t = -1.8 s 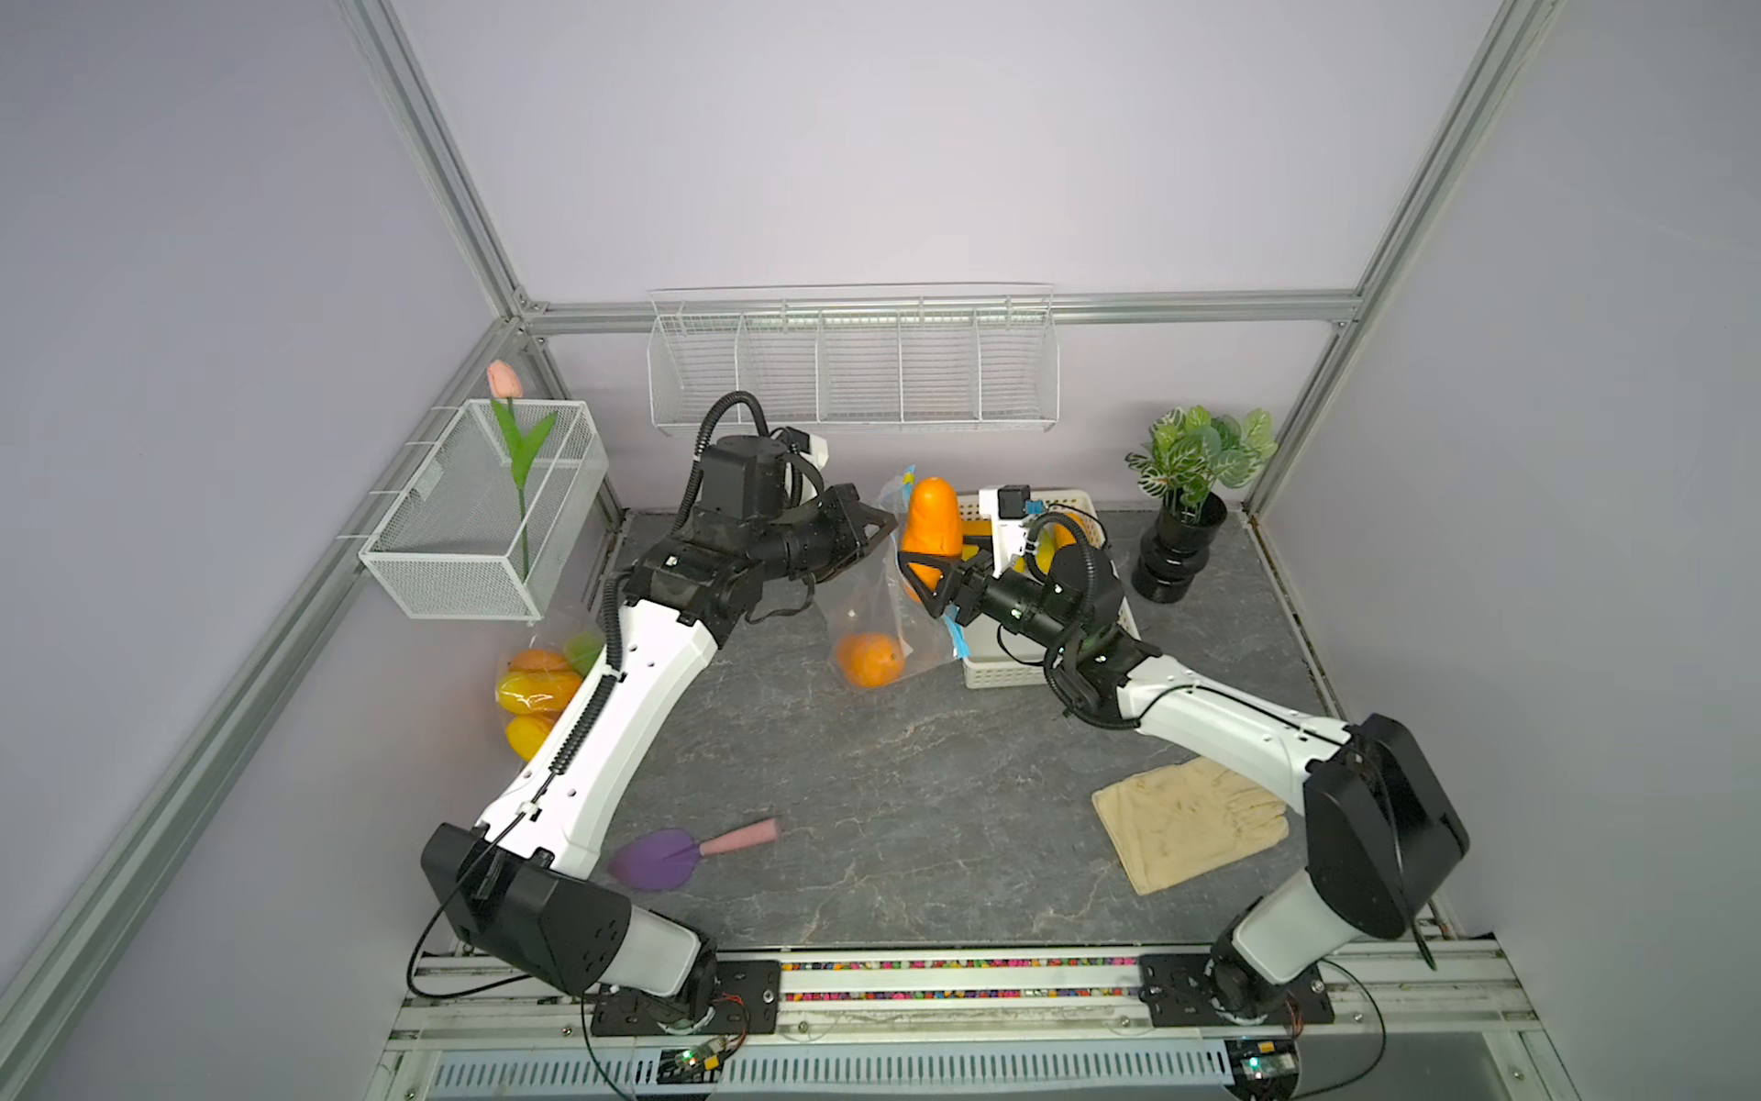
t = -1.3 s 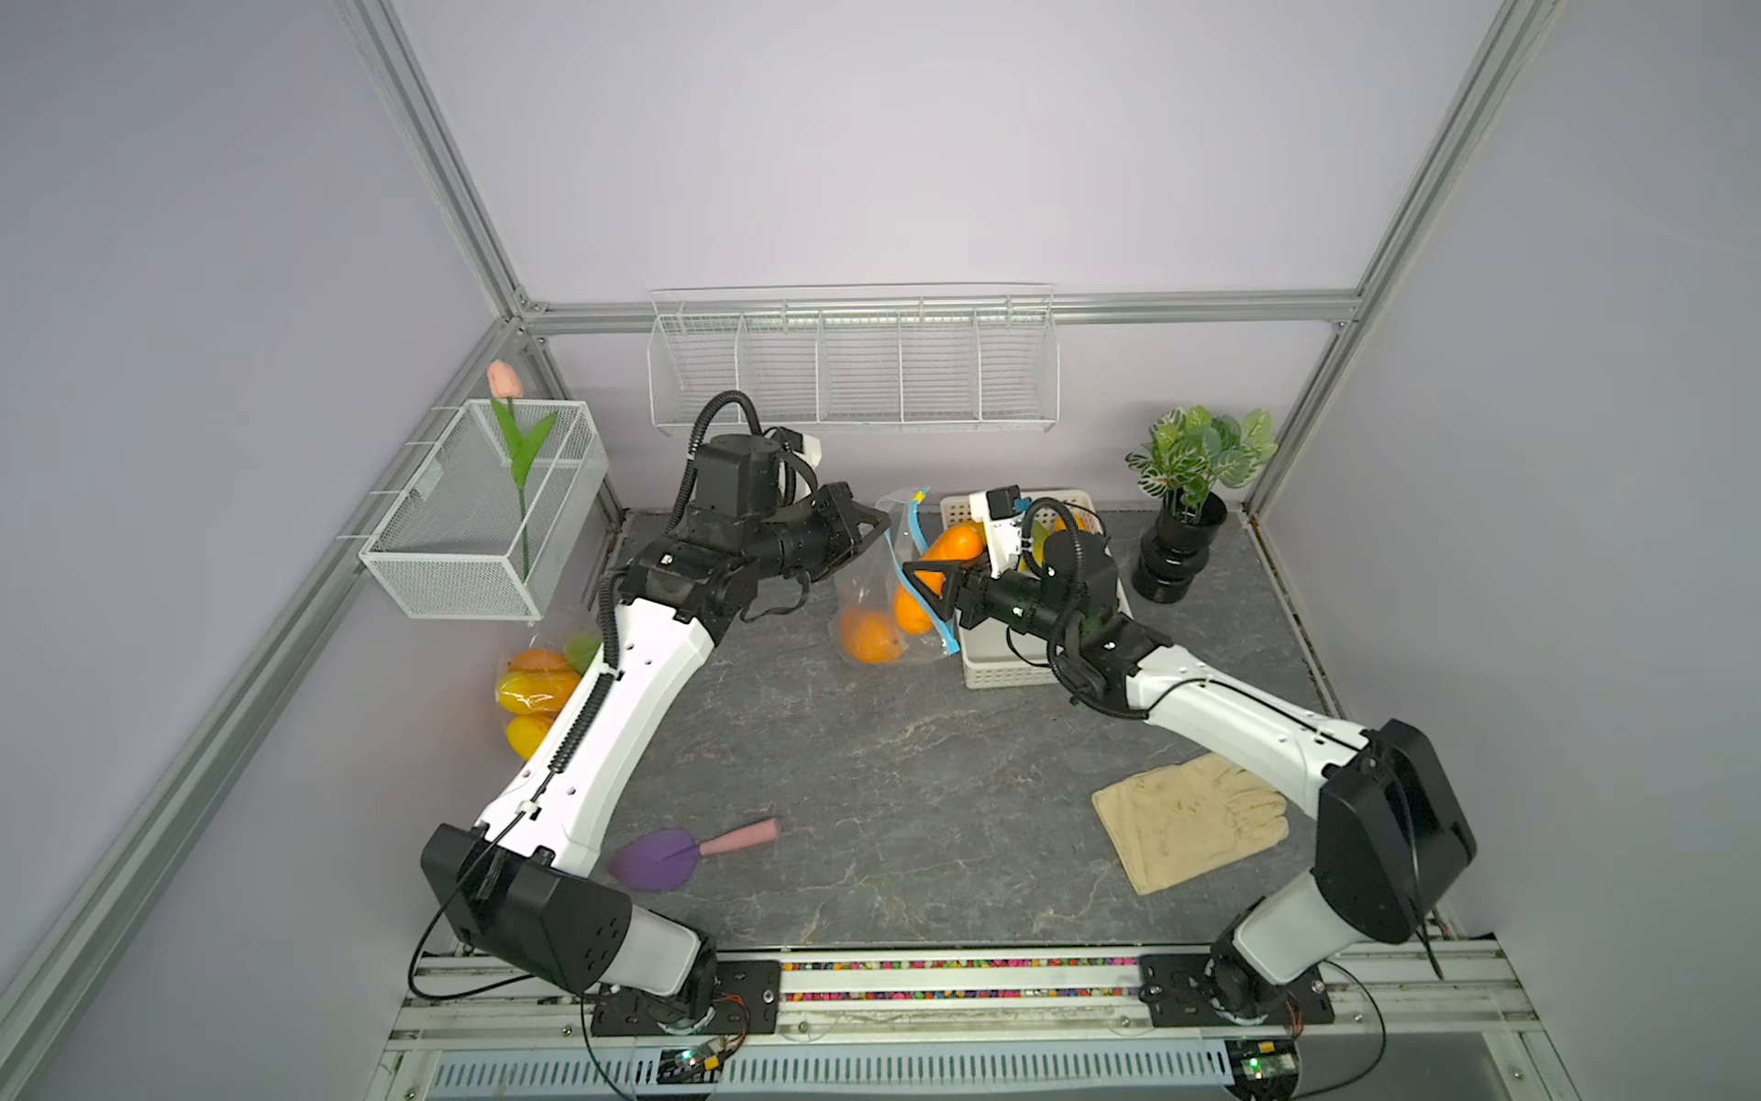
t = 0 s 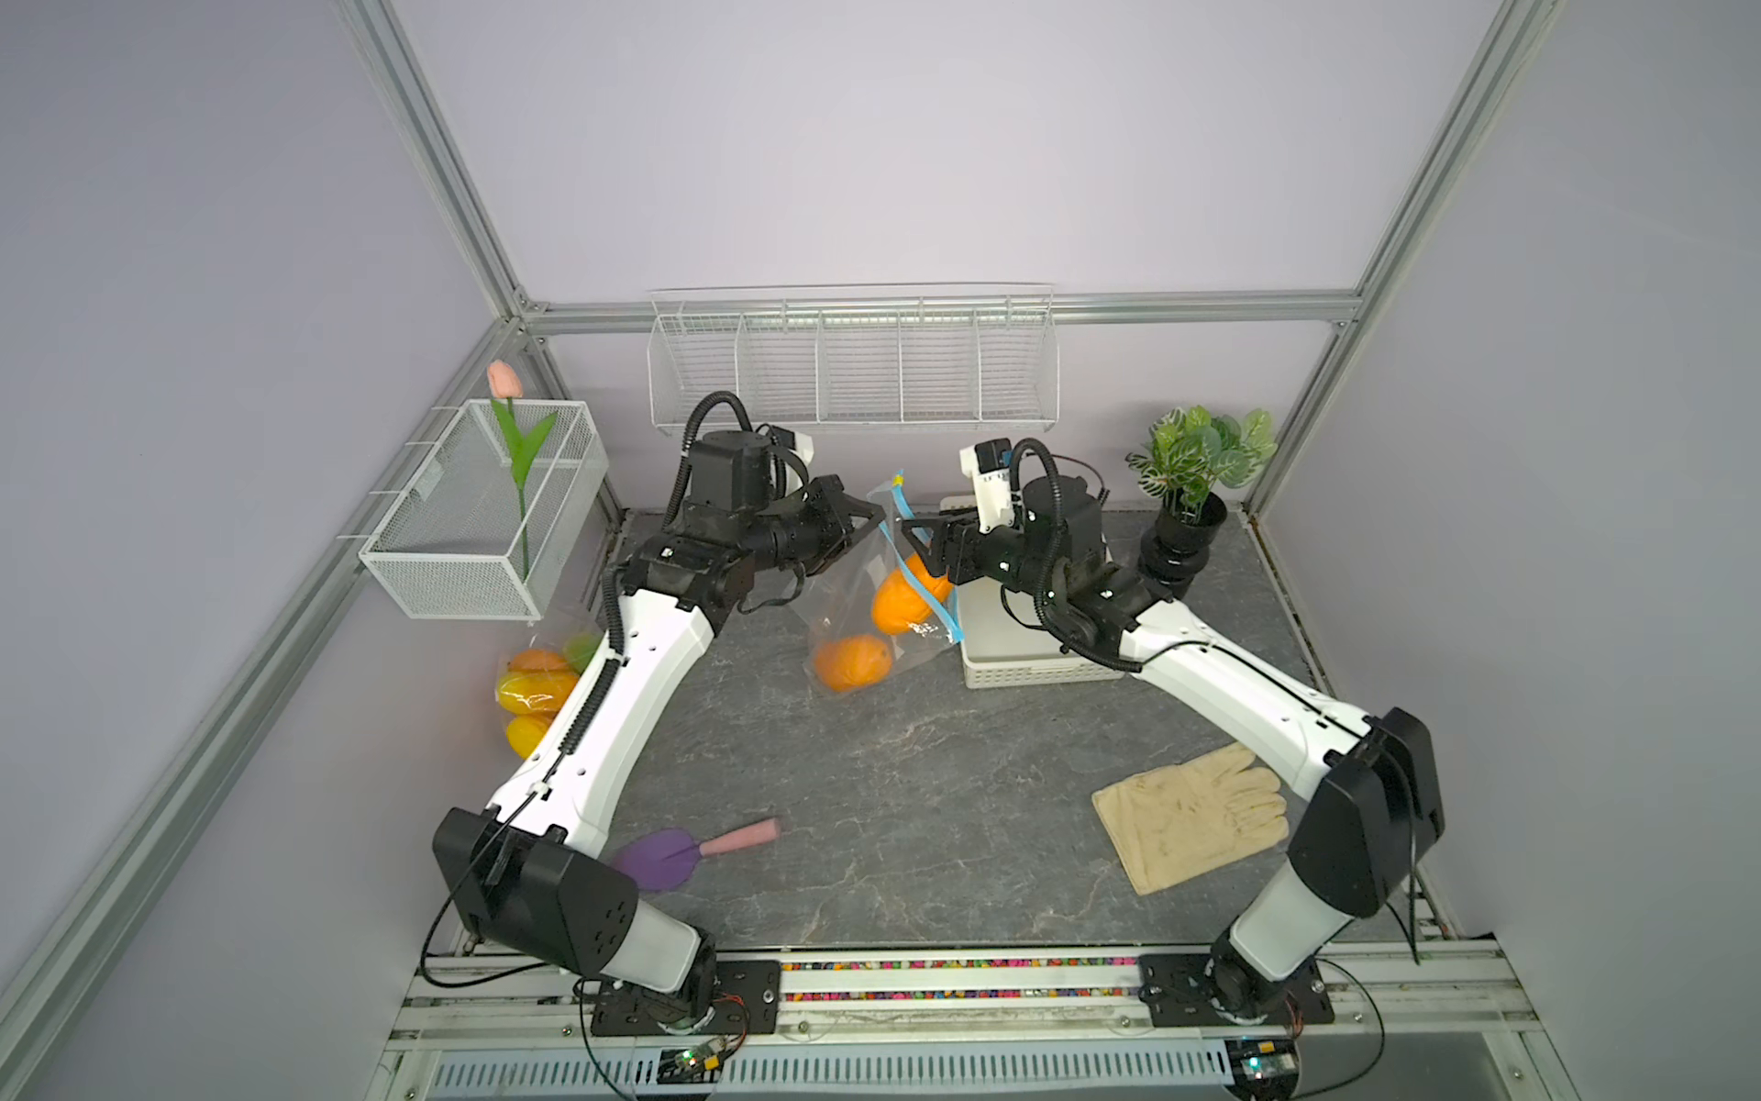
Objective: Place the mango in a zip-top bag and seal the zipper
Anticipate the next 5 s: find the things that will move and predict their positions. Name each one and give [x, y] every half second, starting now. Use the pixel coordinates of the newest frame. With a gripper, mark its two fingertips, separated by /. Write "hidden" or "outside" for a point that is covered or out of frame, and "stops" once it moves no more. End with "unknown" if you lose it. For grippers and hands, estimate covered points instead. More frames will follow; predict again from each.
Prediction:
clear zip-top bag with blue zipper: [880, 597] [886, 589] [884, 587] [865, 585] [851, 579] [844, 583] [839, 587] [839, 589] [840, 590] [845, 591] [860, 590]
large orange mango: [911, 595] [904, 588] [890, 591] [865, 608] [844, 604] stops
yellow mango: hidden hidden hidden [988, 562] [988, 562] [996, 563] [1004, 564] [1004, 563] [982, 553] [977, 537] [975, 491]
robot's left gripper: [882, 515]/[882, 514] [885, 517]/[886, 517] [892, 508]/[892, 507] [865, 503]/[866, 503] [838, 480]/[838, 479] [829, 514]/[829, 513] [822, 527]/[822, 526] [822, 530]/[822, 529] [822, 533]/[822, 532] [822, 538]/[823, 537] [866, 534]/[867, 534]
robot's right gripper: [905, 521]/[941, 513] [896, 536]/[925, 529] [889, 502]/[929, 497] [973, 477]/[1024, 480] [983, 544]/[1036, 549] [967, 543]/[1014, 543] [956, 574]/[1005, 560] [967, 567]/[1011, 545] [970, 574]/[1011, 549] [975, 574]/[994, 563] [969, 507]/[992, 499]

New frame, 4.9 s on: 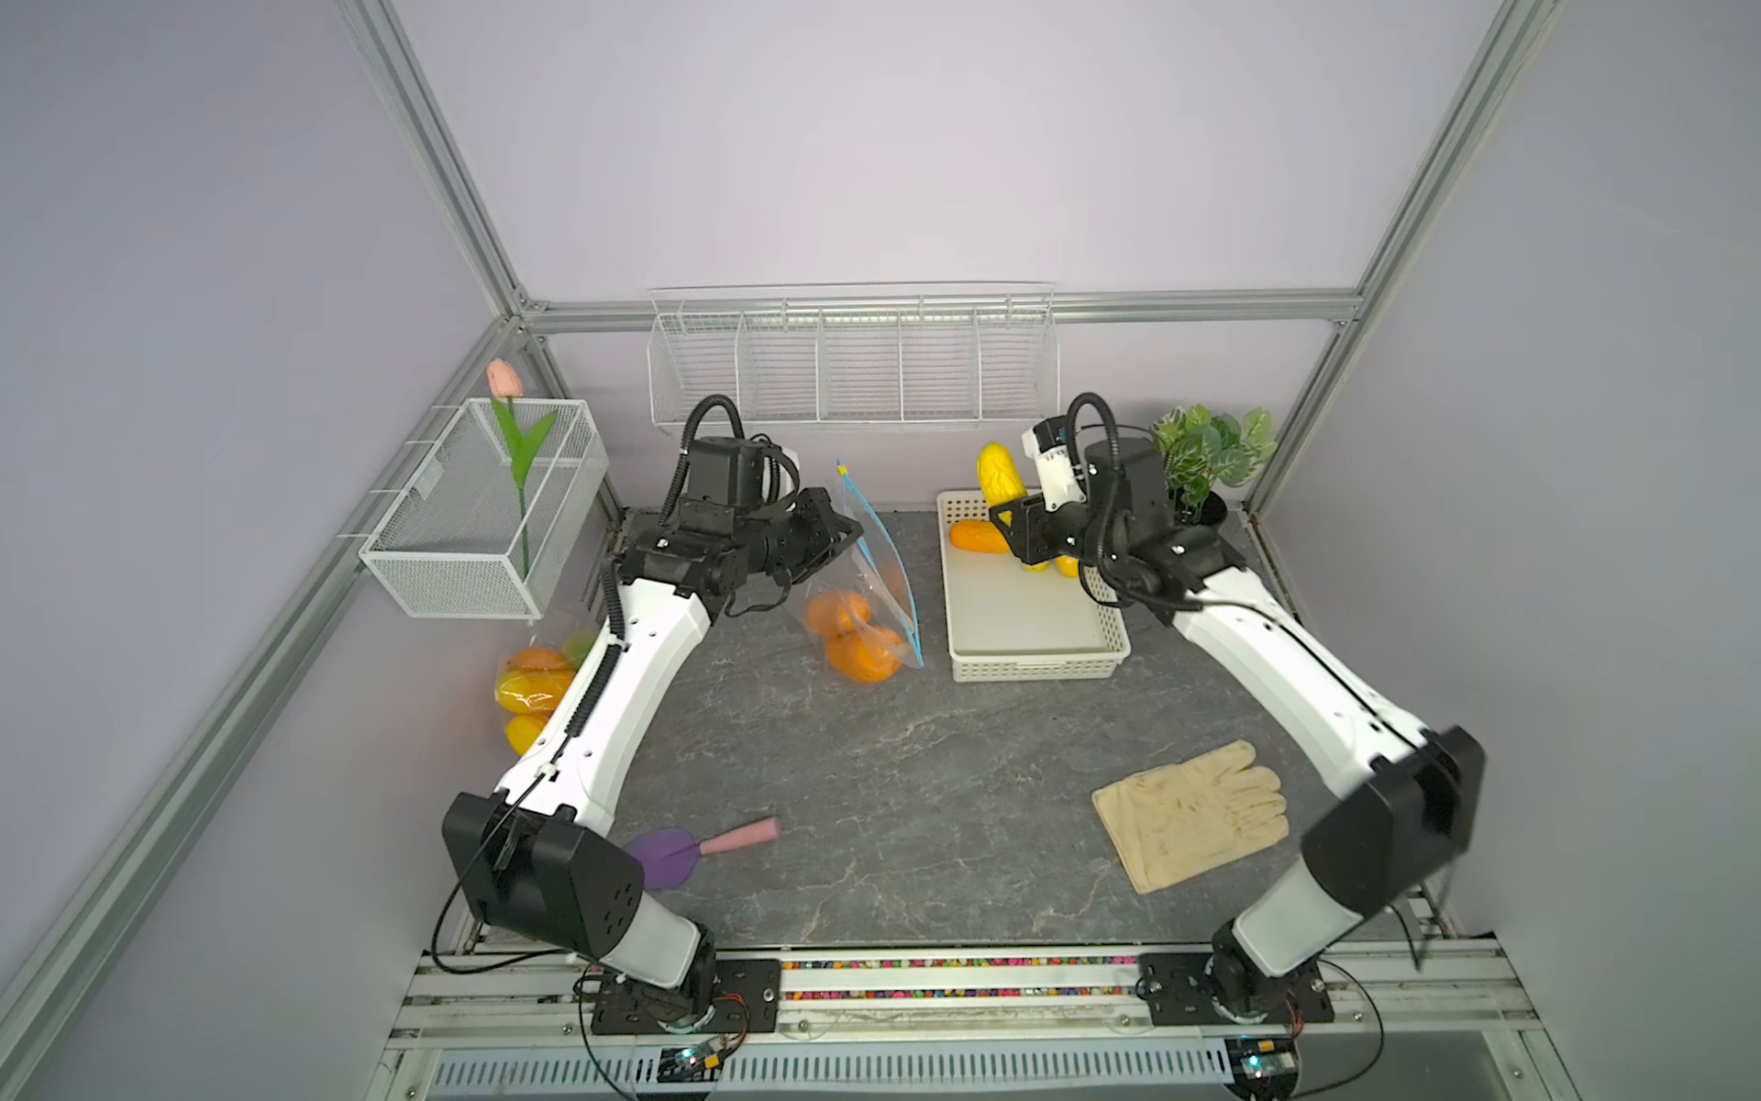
yellow mango: [1001, 484] [883, 518] [852, 577] [820, 644] stops
green-yellow mango: hidden hidden hidden hidden hidden hidden hidden hidden [895, 554] [884, 597] [875, 641]
robot's left gripper: [859, 533]/[860, 532] [867, 533]/[868, 532] [831, 532]/[832, 532] [823, 532]/[823, 532] [824, 533]/[825, 532] [822, 534]/[823, 533] [831, 536]/[832, 535] [863, 529]/[864, 528] [849, 529]/[851, 529] stops
robot's right gripper: [993, 511]/[1018, 505] [866, 546]/[887, 537] [853, 558]/[897, 540] [977, 521]/[1034, 517] [1012, 551]/[1071, 558] [1014, 552]/[1056, 556] [1024, 553]/[1047, 556] [999, 518]/[1021, 514] [898, 584]/[916, 573] [886, 579]/[931, 555] [1033, 528]/[1094, 533]

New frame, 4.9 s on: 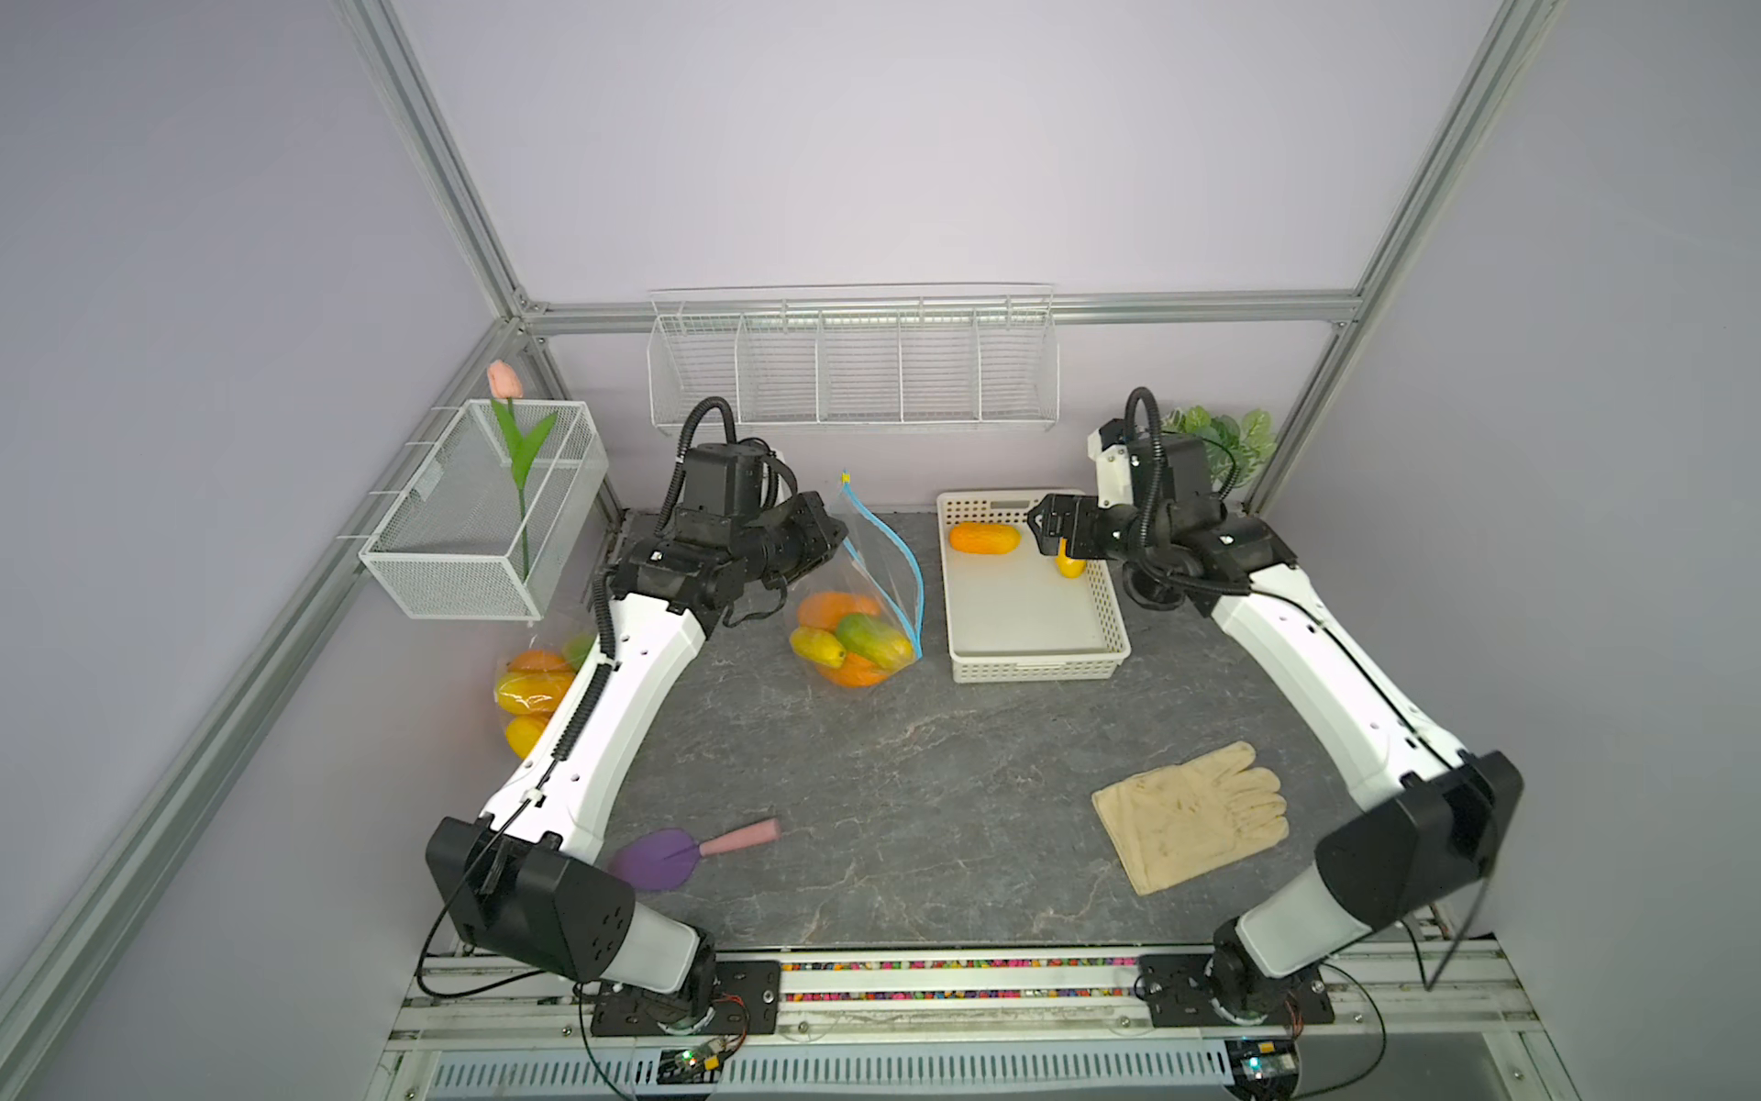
yellow-orange mango: [1070, 545] [1070, 547] [1070, 550] hidden [920, 515] [884, 575] [869, 610] stops
robot's right gripper: [1031, 515]/[1094, 518] [1047, 546]/[1096, 548] [1056, 555]/[1087, 556] [1057, 573]/[1078, 573] [926, 548]/[943, 538] [887, 595]/[925, 572] [1000, 543]/[1050, 546] [1007, 540]/[1041, 573] [996, 501]/[1013, 535] [1002, 524]/[1011, 541] [1011, 530]/[1023, 542]

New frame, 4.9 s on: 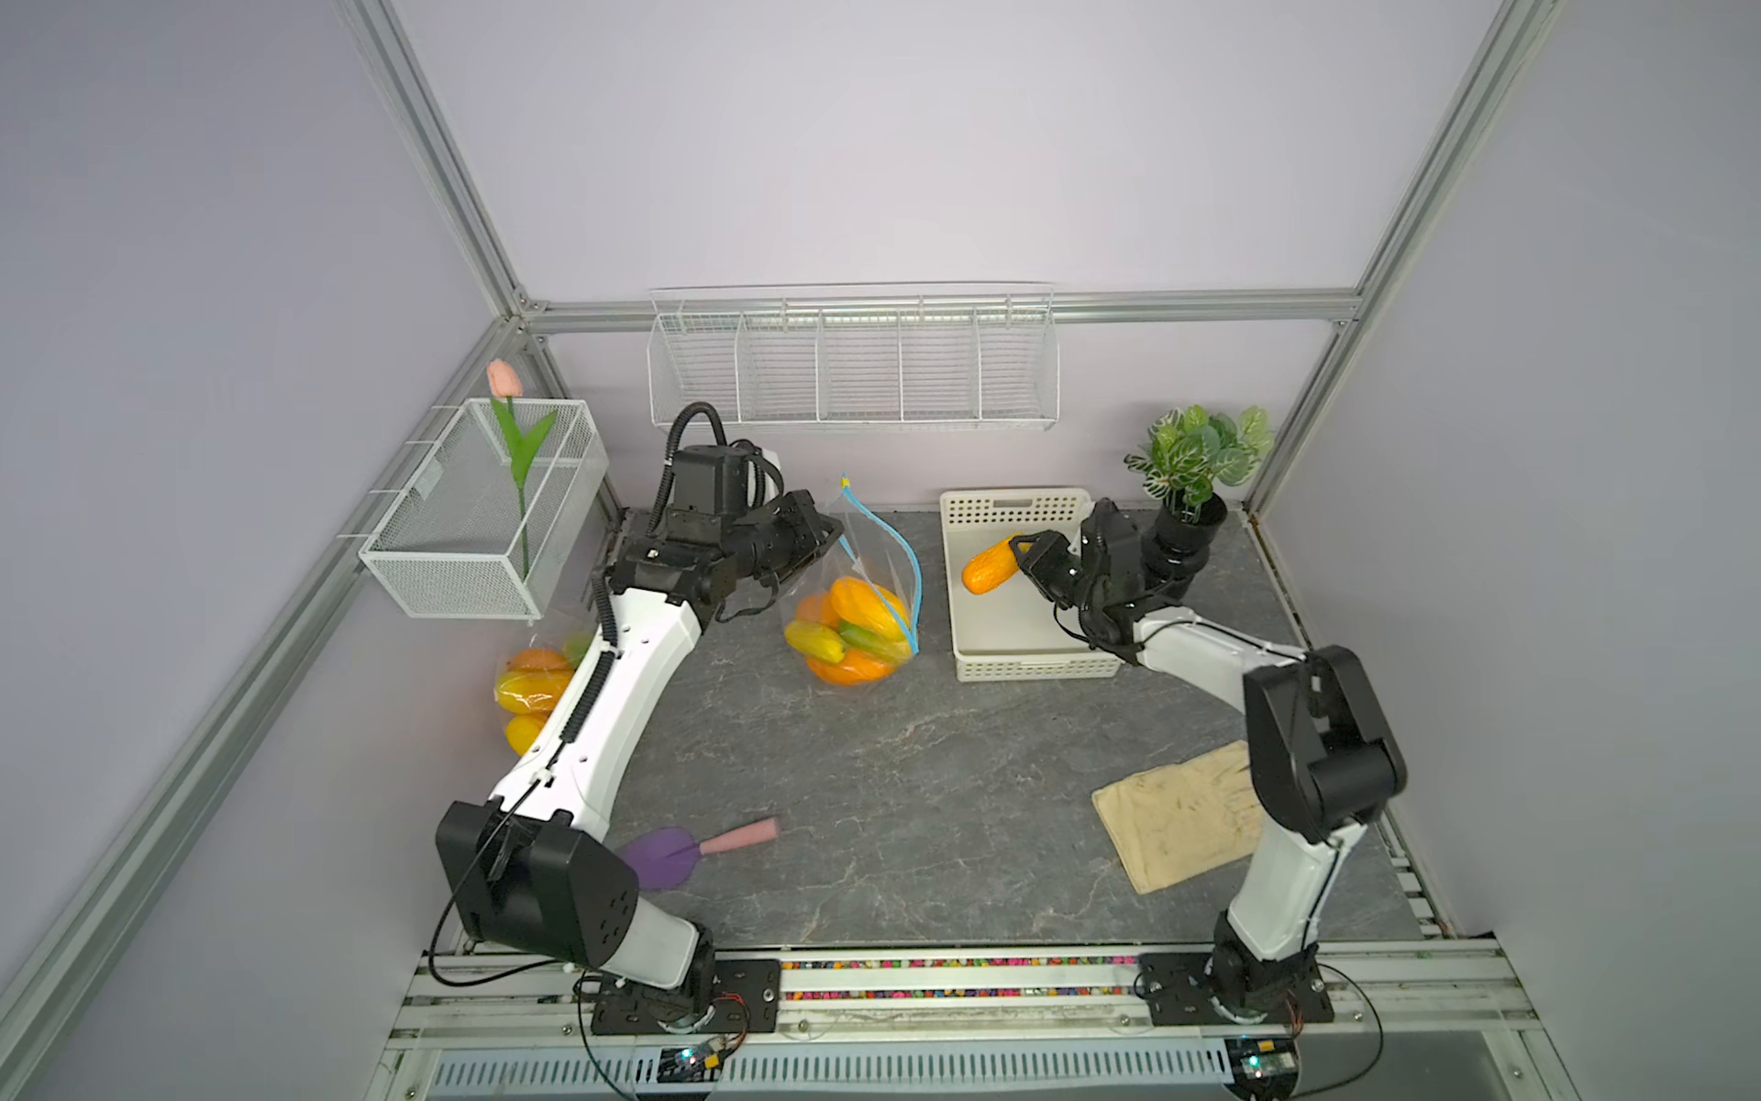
clear zip-top bag with blue zipper: [850, 592] [869, 595] [875, 594] [868, 597] [870, 602] [913, 637] [928, 650] [934, 650] [874, 632] [886, 642] [896, 650]
plump orange mango: [850, 658] [863, 661] [870, 662] [860, 664] [880, 671] [963, 698] [979, 706] [982, 710] [852, 673] [875, 693] [897, 706]
large orange mango: [834, 617] [846, 615] [850, 617] [839, 618] [852, 633] [916, 674] [927, 684] [929, 688] [840, 662] [861, 673] [881, 683]
yellow mango: [814, 641] [828, 642] [834, 644] [824, 646] [844, 662] [925, 712] [940, 725] [943, 729] [845, 701] [877, 714] [902, 722]
green-yellow mango: [875, 641] [890, 642] [896, 639] [889, 641] [898, 643] [943, 663] [954, 671] [959, 674] [899, 659] [927, 659] [943, 657]
yellow-orange mango: [867, 608] [881, 605] [886, 601] [878, 602] [870, 606] [874, 652] [886, 669] [893, 676] [817, 635] [831, 652] [845, 667]
slim orange mango: [996, 564] [957, 547] [903, 558] [905, 569] [886, 588] [898, 635] [904, 648] [907, 652] [800, 648] [825, 685] [846, 705]
robot's left gripper: [841, 531]/[842, 530] [865, 528]/[866, 528] [862, 519]/[863, 519] [859, 518]/[860, 517] [823, 518]/[841, 503] [737, 524]/[790, 512] [824, 582]/[855, 599] [853, 572]/[860, 578] [845, 559]/[846, 559] stops
robot's right gripper: [1015, 537]/[1026, 551] [977, 515]/[994, 515] [882, 551]/[936, 535] [919, 618]/[968, 599] [909, 573]/[910, 572] [961, 580]/[964, 579] [995, 597]/[997, 595] [1004, 593]/[1007, 591] [974, 536]/[1005, 508] [853, 561]/[869, 537] [838, 556]/[848, 537]

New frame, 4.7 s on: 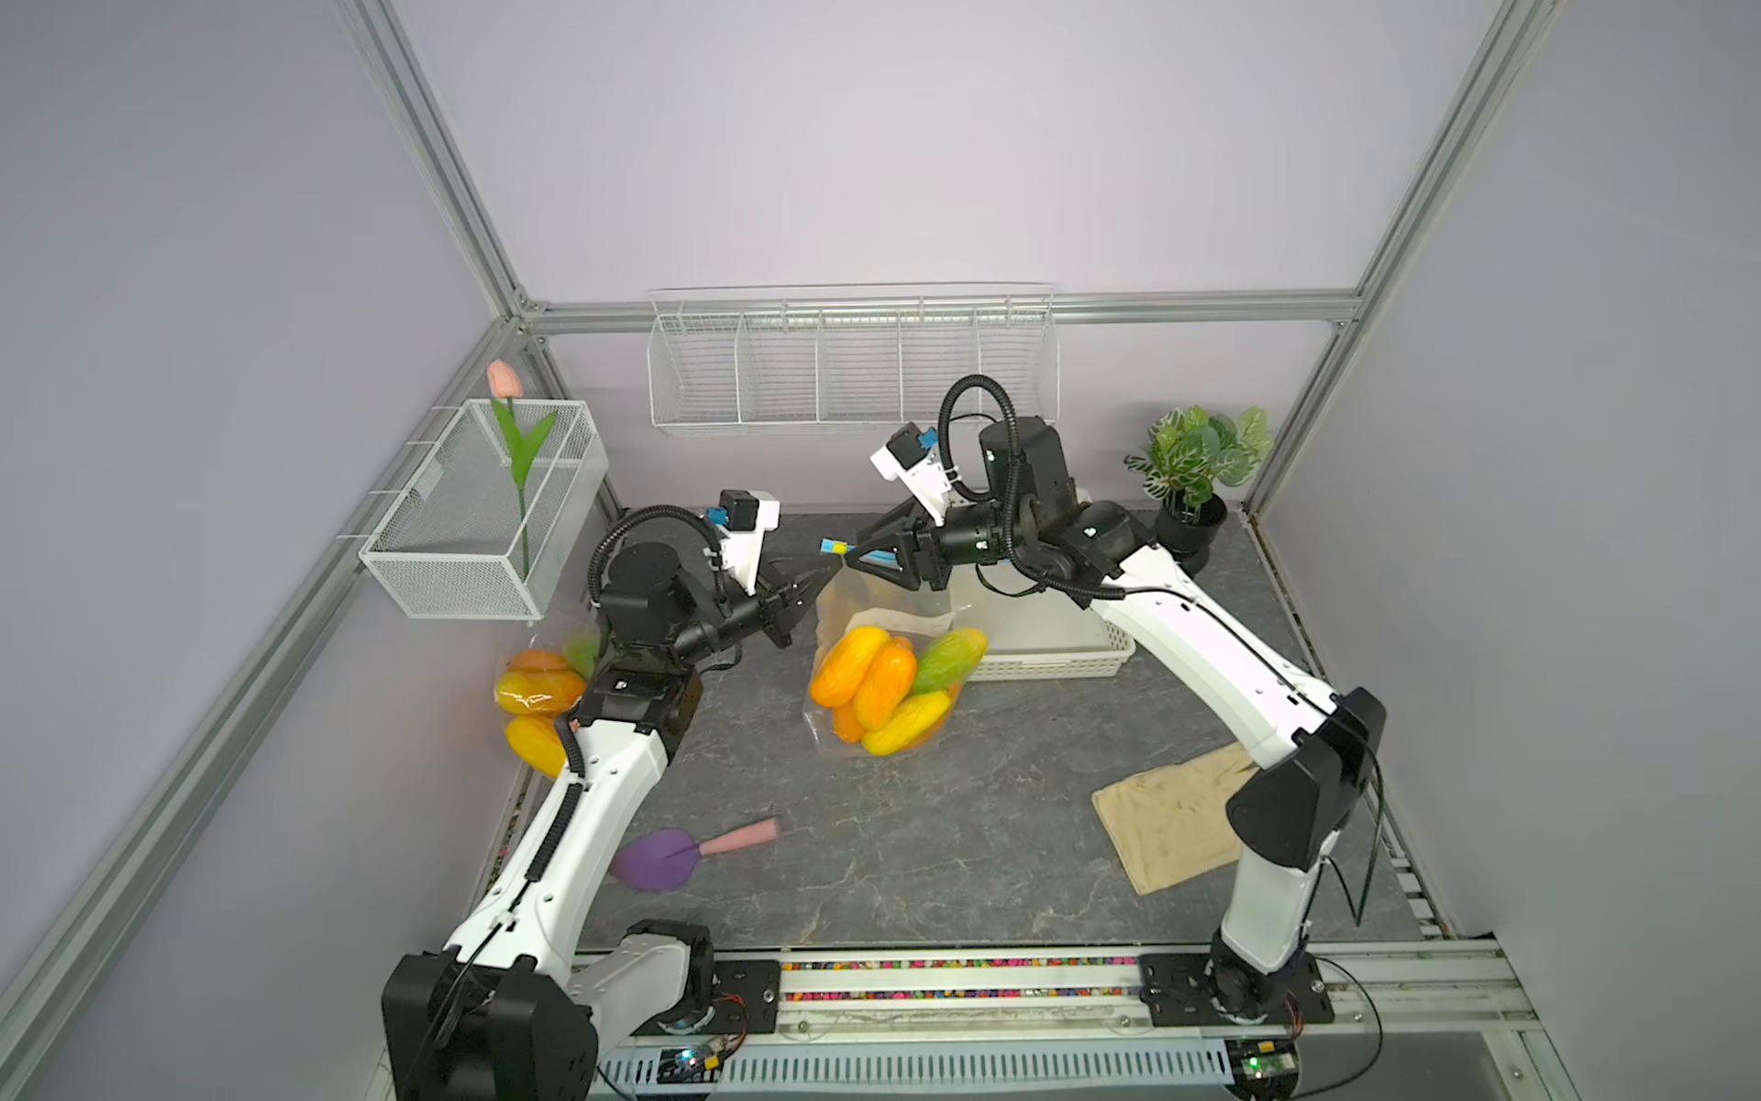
clear zip-top bag with blue zipper: [900, 650] [893, 650] [887, 650] [882, 639] [877, 629] [850, 618] [812, 612] stops
plump orange mango: [903, 707] [893, 705] [883, 702] [868, 695] [872, 686] [872, 676] [863, 658] [851, 642] stops
large orange mango: [883, 683] [880, 683] [876, 683] [860, 675] [855, 667] [837, 663] [812, 662] stops
yellow mango: [905, 724] [900, 720] [895, 716] [875, 713] [874, 703] [866, 681] [845, 637] [829, 598] stops
green-yellow mango: [949, 661] [939, 654] [929, 648] [927, 658] [926, 649] [892, 626] [843, 594] [817, 579] stops
yellow-orange mango: [848, 666] [843, 667] [837, 669] [828, 655] [827, 642] [806, 645] [772, 648] [754, 640] stops
slim orange mango: [850, 705] [844, 705] [838, 705] [824, 691] [828, 678] [822, 655] [798, 623] [773, 606] stops
robot's left gripper: [836, 560]/[837, 561] [840, 562]/[840, 563] [837, 564]/[838, 565] [834, 559]/[835, 560] [811, 544]/[812, 544] [764, 534]/[765, 534] [681, 557]/[749, 530] [651, 699]/[723, 676] [672, 660]/[743, 648] [685, 656]/[755, 649] [698, 662]/[767, 661]
robot's right gripper: [846, 558]/[858, 538] [835, 554]/[841, 544] [840, 555]/[842, 552] [901, 562]/[903, 559] [1009, 573]/[1011, 571] [1012, 562]/[1045, 552] [1167, 617]/[1235, 626] [1167, 677]/[1229, 689] [1165, 660]/[1225, 669] stops

